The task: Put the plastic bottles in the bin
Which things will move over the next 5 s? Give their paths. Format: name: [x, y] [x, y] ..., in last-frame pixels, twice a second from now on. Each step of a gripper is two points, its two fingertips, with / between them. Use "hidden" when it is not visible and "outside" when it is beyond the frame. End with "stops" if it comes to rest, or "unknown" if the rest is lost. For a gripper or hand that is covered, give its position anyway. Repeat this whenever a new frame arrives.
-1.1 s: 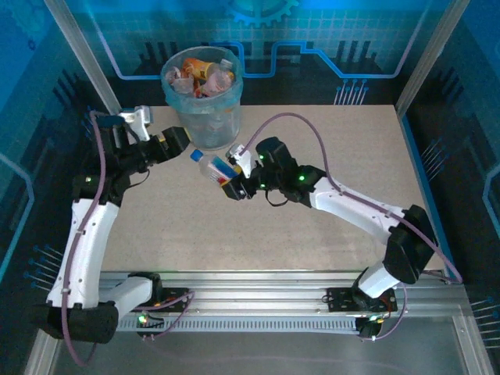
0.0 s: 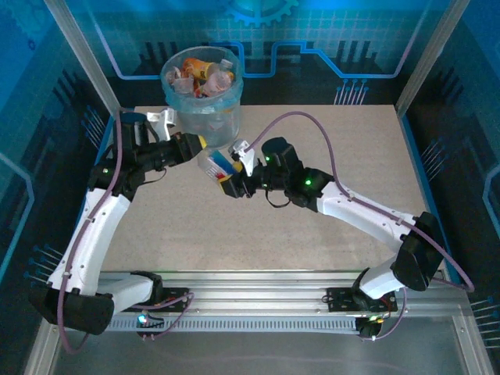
clear bottle with blue cap: [216, 165] [204, 129] [196, 74] [193, 77] [193, 82] [195, 87] stops
left gripper: [191, 141]/[204, 144] [178, 109]/[191, 111] [180, 59]/[192, 59] [180, 62]/[192, 62] [184, 68]/[196, 68] [189, 73]/[202, 74] [182, 70]/[207, 74] [180, 55]/[213, 57] [206, 67]/[227, 68] [217, 72]/[232, 73] [218, 70]/[233, 72]
right gripper: [220, 180]/[235, 164] [218, 173]/[237, 148] [235, 171]/[251, 145] [240, 171]/[254, 144] [239, 172]/[252, 145] [237, 174]/[250, 146] stops

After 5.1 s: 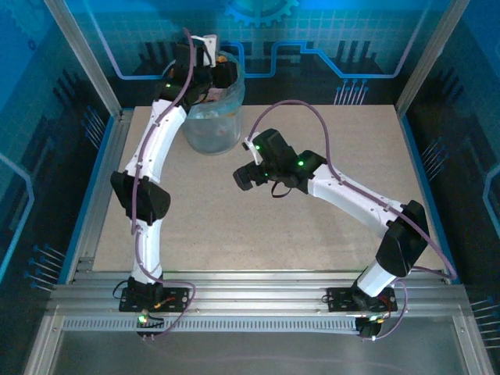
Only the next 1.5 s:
left gripper: [218, 70]/[234, 72] [169, 72]/[203, 75] [164, 113]/[197, 116] [160, 157]/[190, 159]
right gripper: [235, 175]/[248, 147] [236, 167]/[252, 141] [269, 170]/[291, 152] [304, 173]/[333, 163]

